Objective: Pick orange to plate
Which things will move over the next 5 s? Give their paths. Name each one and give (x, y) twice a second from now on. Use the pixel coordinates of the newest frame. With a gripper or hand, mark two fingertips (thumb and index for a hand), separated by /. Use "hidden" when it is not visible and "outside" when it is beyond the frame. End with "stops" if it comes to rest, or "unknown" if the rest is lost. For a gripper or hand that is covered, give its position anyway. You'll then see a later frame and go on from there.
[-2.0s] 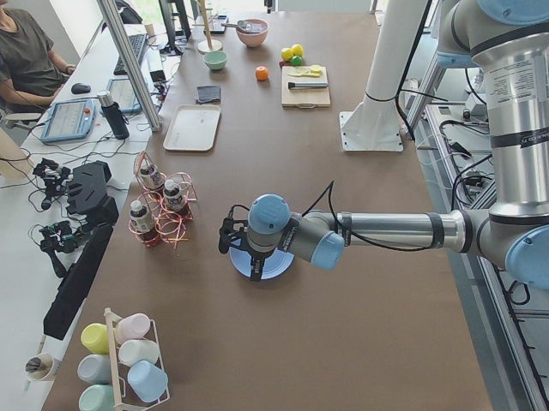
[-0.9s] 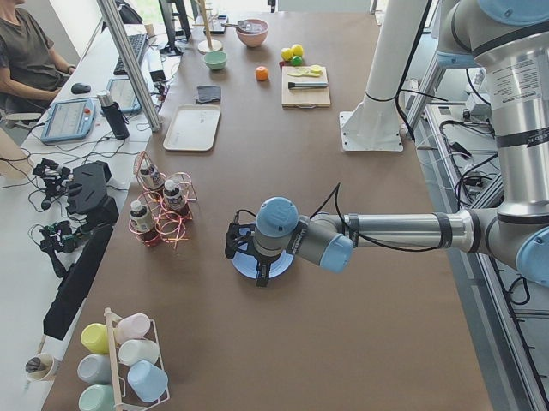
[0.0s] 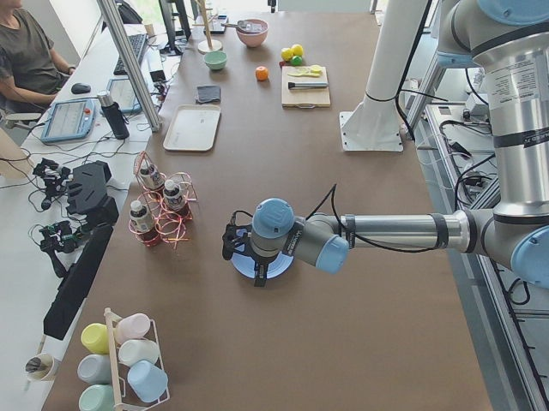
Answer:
blue plate: (262, 249) (262, 249) (262, 249) (262, 249) (262, 249) (262, 249) (263, 248) (260, 225) (252, 174) (256, 137) (265, 126)
human hand on the left: (62, 91)/(60, 96) (63, 90)/(62, 95) (71, 87)/(74, 91) (79, 83)/(87, 86) (81, 82)/(89, 85) (81, 82)/(90, 85) (83, 76)/(92, 78) (99, 57)/(109, 56) (127, 41)/(138, 40) (96, 55)/(103, 57) (76, 81)/(84, 84)
robot's left gripper: (258, 279)/(261, 250) (258, 281)/(261, 252) (262, 285)/(265, 257) (261, 293)/(265, 265) (257, 294)/(260, 268) (256, 293)/(260, 269) (258, 285)/(259, 275) (254, 259)/(255, 256) (251, 197)/(251, 196) (259, 158)/(259, 157) (276, 144)/(275, 143)
robot's right gripper: (272, 15)/(268, 8) (273, 16)/(269, 9) (274, 16)/(270, 10) (274, 18)/(271, 11) (276, 20)/(272, 14) (277, 21)/(274, 15) (277, 21)/(273, 15) (274, 22)/(271, 16) (269, 31)/(266, 26) (265, 51)/(263, 44) (261, 65)/(259, 57)

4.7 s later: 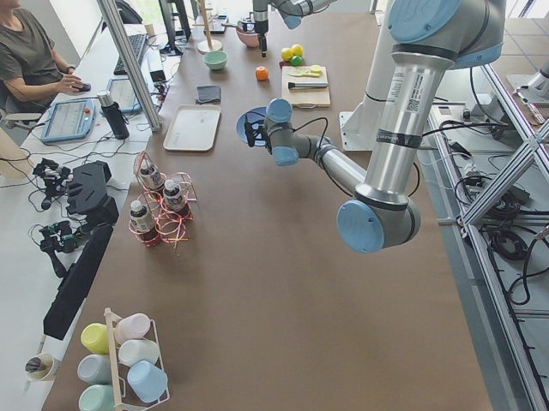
blue plate: (262, 125) (269, 128) (276, 130) (282, 133) (284, 131) stops
orange: (262, 74) (262, 74) (262, 74) (262, 74) (261, 73) (260, 73) (262, 76) (273, 89) (280, 105) (286, 120) (287, 123)
robot's left gripper: (267, 148)/(267, 147) (279, 143)/(279, 143) (284, 147)/(283, 146) (286, 150)/(286, 150) (289, 146)/(289, 145) (291, 149)/(290, 143) (277, 152)/(273, 134) (259, 182)/(258, 162) (250, 213)/(252, 192) (248, 225)/(250, 204) (247, 226)/(249, 205)
robot's right gripper: (263, 59)/(260, 51) (261, 69)/(258, 61) (260, 76)/(258, 68) (261, 79)/(259, 70) (261, 79)/(260, 71) (262, 80)/(260, 73) (258, 80)/(257, 73) (267, 91)/(268, 85) (283, 114)/(283, 106) (284, 127)/(285, 118) (285, 133)/(285, 124)

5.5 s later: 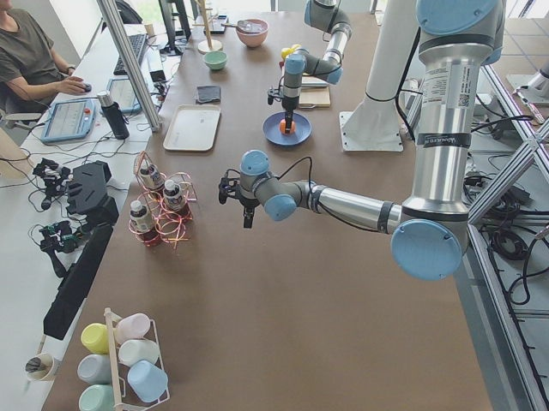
human hand on the left: (78, 81)/(87, 86) (69, 86)/(71, 91) (62, 90)/(59, 95) stops
robot's left gripper: (247, 226)/(249, 205) (247, 226)/(249, 205) (247, 228)/(248, 206) (235, 256)/(239, 231) (227, 285)/(235, 258) (227, 289)/(235, 261) (229, 284)/(236, 256) (229, 277)/(234, 248) (226, 269)/(232, 239) (228, 280)/(234, 250) (236, 299)/(242, 269)
robot's right gripper: (286, 134)/(286, 125) (288, 133)/(288, 123) (279, 111)/(279, 102) (269, 69)/(267, 60) (271, 33)/(268, 26) (274, 17)/(271, 11) (274, 15)/(271, 9) (271, 11)/(268, 5) stops

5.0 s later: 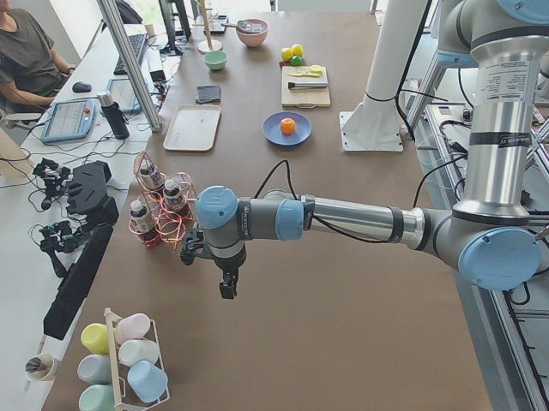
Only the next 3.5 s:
robot's left gripper: (236, 300)/(242, 270) (237, 303)/(243, 272) (236, 303)/(242, 272) (236, 303)/(242, 272) (235, 302)/(241, 272) (232, 301)/(239, 271) (227, 301)/(235, 271) (220, 296)/(229, 266)

